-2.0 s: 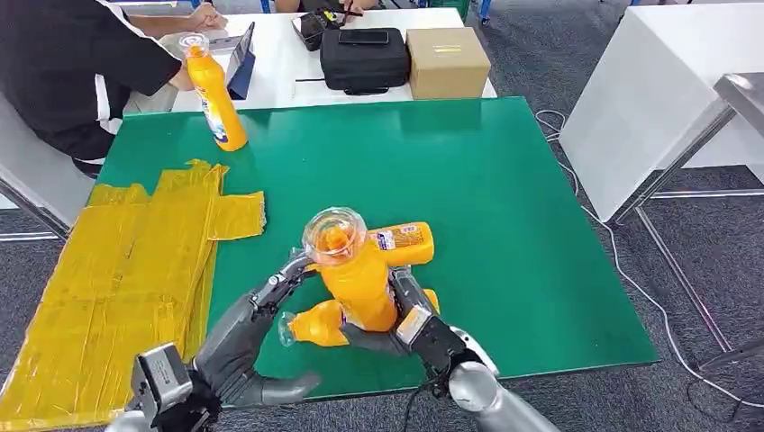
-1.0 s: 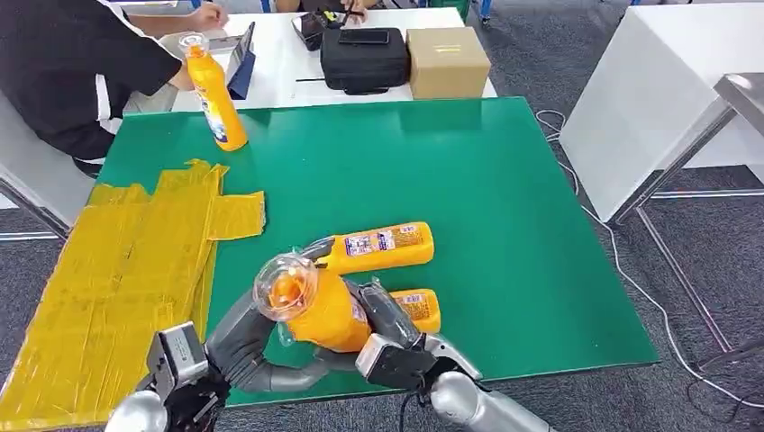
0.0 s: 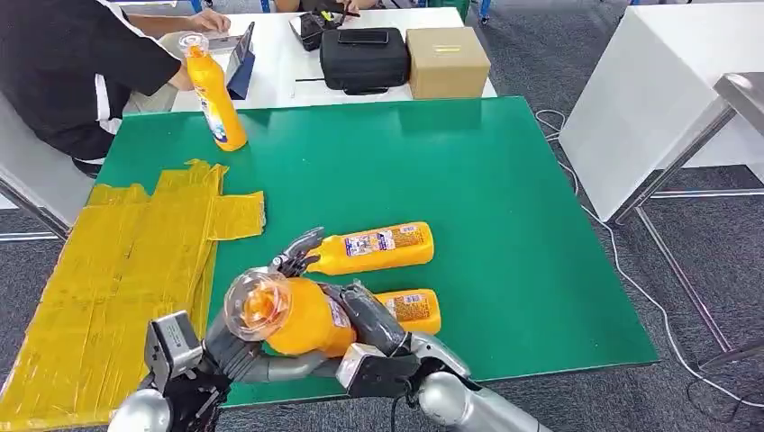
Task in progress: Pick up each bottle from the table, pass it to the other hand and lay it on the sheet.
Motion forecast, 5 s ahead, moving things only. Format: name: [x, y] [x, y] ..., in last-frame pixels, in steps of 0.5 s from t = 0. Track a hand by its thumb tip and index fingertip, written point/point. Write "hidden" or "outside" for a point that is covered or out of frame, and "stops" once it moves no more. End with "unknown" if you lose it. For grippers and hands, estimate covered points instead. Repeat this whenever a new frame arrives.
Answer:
orange detergent bottle: [298, 317] [297, 318] [292, 317] [275, 311] [207, 292] [165, 295] [160, 296] [156, 298] [167, 280] stops
left robot hand: [323, 354]/[320, 258] [324, 352]/[332, 275] [320, 348]/[321, 285] [307, 335]/[296, 273] [254, 320]/[255, 260] [220, 313]/[224, 261] [215, 308]/[217, 256] [211, 304]/[209, 252] [208, 294]/[204, 259] [224, 277]/[201, 214] [252, 327]/[219, 244]
right robot hand: [310, 366]/[320, 285] [309, 369]/[323, 285] [332, 354]/[360, 268] [392, 307]/[439, 221] [422, 315]/[487, 227] [442, 322]/[514, 228] [439, 333]/[506, 233] [436, 344]/[498, 238] [429, 345]/[483, 237] [443, 317]/[508, 234] [455, 289]/[469, 218]

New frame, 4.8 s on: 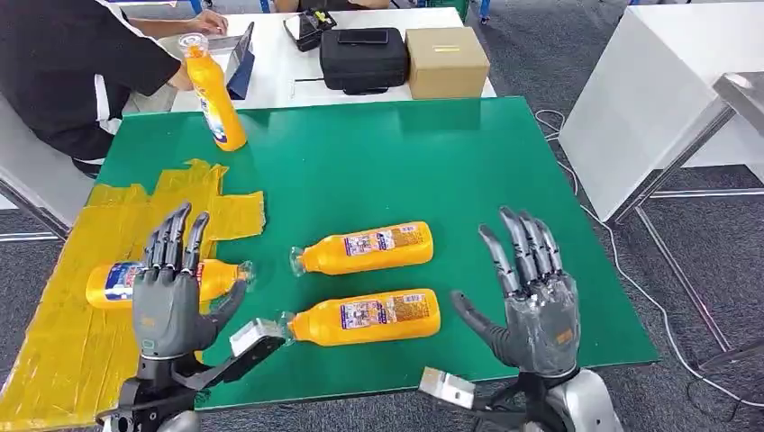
orange detergent bottle: [166, 283] [166, 283] [166, 283] [162, 282] [159, 281] [118, 200] [74, 54] [167, 101] stops
orange detergent bottle: [365, 248] [365, 248] [365, 248] [365, 248] [365, 248] [365, 248] [366, 249] [376, 258] [376, 255] [376, 231] [387, 196]
left robot hand: [243, 280]/[205, 212] [264, 397]/[240, 292] [242, 409]/[209, 310] [249, 412]/[221, 314] [256, 415]/[233, 318] [263, 412]/[239, 319] [270, 414]/[247, 322] [277, 407]/[254, 317] [279, 407]/[255, 322] [279, 406]/[253, 323] [273, 381]/[250, 306]
right robot hand: [454, 294]/[481, 227] [458, 282]/[452, 205] [451, 239]/[444, 168] [430, 248]/[424, 184] [408, 257]/[403, 200] [384, 259]/[374, 208] [388, 265]/[381, 227] [403, 274]/[402, 227] [404, 274]/[406, 231] [402, 263]/[413, 217] [386, 254]/[427, 207]
person's right hand: [191, 69]/[205, 76] [189, 69]/[201, 79] [138, 50]/[146, 60] [132, 131]/[125, 155] [126, 211]/[105, 250] [79, 169]/[98, 214] [124, 99]/[142, 112] [174, 129]/[190, 150] [157, 98]/[154, 128] [183, 40]/[197, 47] [221, 40]/[240, 35]
person's left hand: [215, 30]/[227, 29] [217, 32]/[231, 29] [216, 32]/[230, 30] [190, 47]/[198, 52] [164, 61]/[165, 74] [105, 87]/[95, 104] outside [115, 81]/[109, 101] [118, 62]/[116, 83] stops

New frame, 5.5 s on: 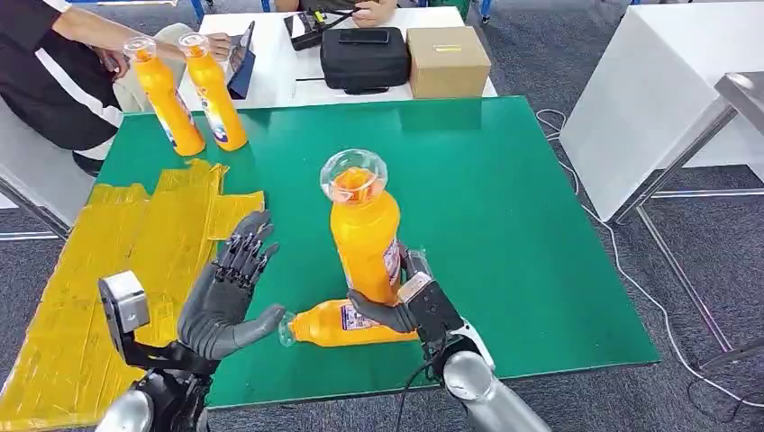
orange detergent bottle: [365, 236] [346, 248] [327, 259] [313, 266] [308, 264] [290, 260] [180, 243] [106, 237] [150, 252] [181, 264] [184, 279]
left robot hand: [283, 309]/[277, 246] [305, 309]/[298, 238] [328, 309]/[318, 230] [340, 304]/[335, 227] [338, 295]/[341, 232] [323, 287]/[321, 228] [228, 252]/[196, 198] [178, 253]/[157, 195] [217, 280]/[222, 224] [235, 289]/[241, 240] [238, 298]/[241, 252]
right robot hand: [349, 294]/[395, 243] [343, 306]/[379, 248] [337, 319]/[363, 253] [329, 326]/[351, 256] [321, 325]/[348, 257] [327, 321]/[351, 246] [393, 300]/[438, 220] [458, 289]/[534, 213] [455, 300]/[530, 218] [440, 312]/[508, 224] [421, 321]/[476, 226]

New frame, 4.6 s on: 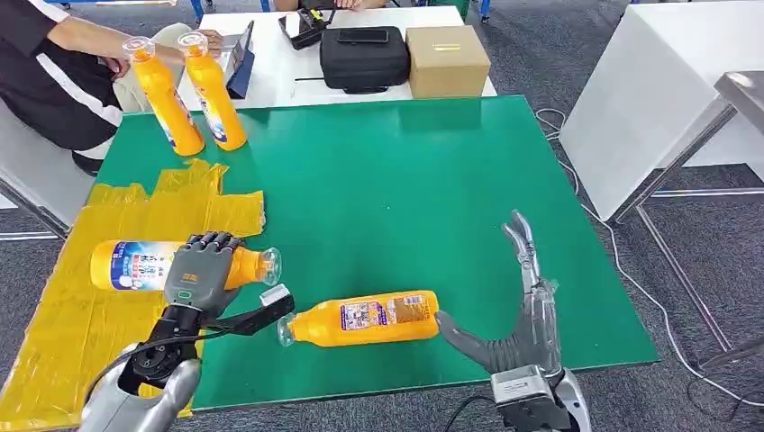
orange detergent bottle: [183, 265] [184, 283] [190, 283] [189, 287] [189, 291] [189, 291] [189, 291] [189, 291] [185, 288] [166, 272] [147, 255]
left robot hand: [236, 290]/[242, 241] [239, 300]/[241, 254] [229, 290]/[235, 254] [240, 293]/[238, 235] [244, 294]/[233, 219] [223, 289]/[196, 217] [246, 314]/[217, 237] [268, 338]/[238, 256] [286, 359]/[254, 272] [284, 361]/[250, 274] [282, 364]/[247, 276]
right robot hand: [438, 314]/[504, 226] [417, 322]/[469, 226] [401, 326]/[446, 227] [412, 328]/[450, 235] [422, 330]/[451, 242] [424, 332]/[436, 249] [420, 336]/[421, 258] [417, 339]/[406, 267] [414, 342]/[394, 275] [411, 340]/[396, 277] [409, 337]/[397, 279]
person's right hand: [210, 50]/[224, 45] [210, 50]/[223, 45] [210, 50]/[224, 45] [209, 49]/[222, 43] [207, 48]/[219, 40] [205, 48]/[217, 38] [210, 48]/[224, 38] [216, 48]/[231, 38] [210, 59]/[226, 53] [162, 114]/[173, 126] [114, 169]/[121, 200]

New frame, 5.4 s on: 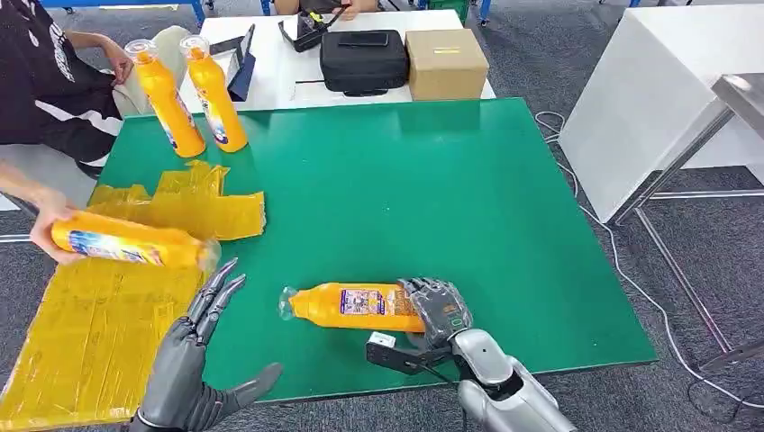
orange detergent bottle: [132, 242] [88, 136] [109, 109] [120, 108] [125, 108] stops
orange detergent bottle: [362, 307] [356, 286] [368, 251] [352, 247] [328, 251] [303, 255] [290, 259] [279, 263] [267, 263] [263, 264] [259, 283]
left robot hand: [281, 366]/[245, 277] [276, 374]/[235, 282] [266, 352]/[234, 281] [272, 332]/[245, 271] [282, 315]/[258, 259] [293, 297]/[272, 247] [296, 290]/[283, 235] [297, 286]/[294, 223] [294, 278]/[292, 215] [291, 278]/[295, 223] [294, 298]/[294, 253]
right robot hand: [407, 335]/[399, 280] [401, 326]/[400, 268] [394, 302]/[416, 245] [379, 299]/[403, 240] [361, 302]/[381, 241] [344, 305]/[359, 241] [333, 308]/[343, 242] [324, 311]/[329, 243] [313, 308]/[313, 242] [309, 308]/[308, 243] [306, 326]/[306, 258]
person's right hand: [75, 212]/[79, 259] [112, 157]/[128, 177] [129, 143]/[144, 157] [135, 143]/[148, 158] [138, 145]/[151, 161] [142, 146]/[155, 163] [144, 147]/[156, 164] [145, 148]/[157, 164] [146, 148]/[159, 161] [136, 147]/[149, 165] [131, 143]/[138, 158]

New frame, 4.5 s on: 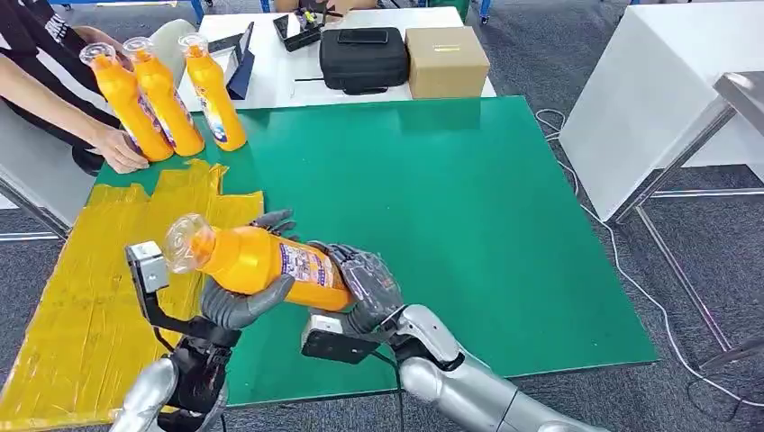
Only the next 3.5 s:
orange detergent bottle: [263, 264] [259, 283] [170, 308] [150, 315] [177, 310] [204, 304] [194, 291] [184, 278]
left robot hand: [291, 278]/[295, 223] [294, 298]/[294, 253] [217, 313]/[198, 267] [197, 320]/[178, 274] [215, 322]/[209, 276] [233, 325]/[240, 278] [225, 309]/[229, 263] [216, 293]/[218, 249]
right robot hand: [309, 308]/[308, 243] [306, 326]/[306, 258] [374, 352]/[385, 261] [400, 371]/[416, 265] [397, 383]/[414, 269] [395, 396]/[413, 273] [392, 388]/[416, 266] [390, 380]/[418, 259]

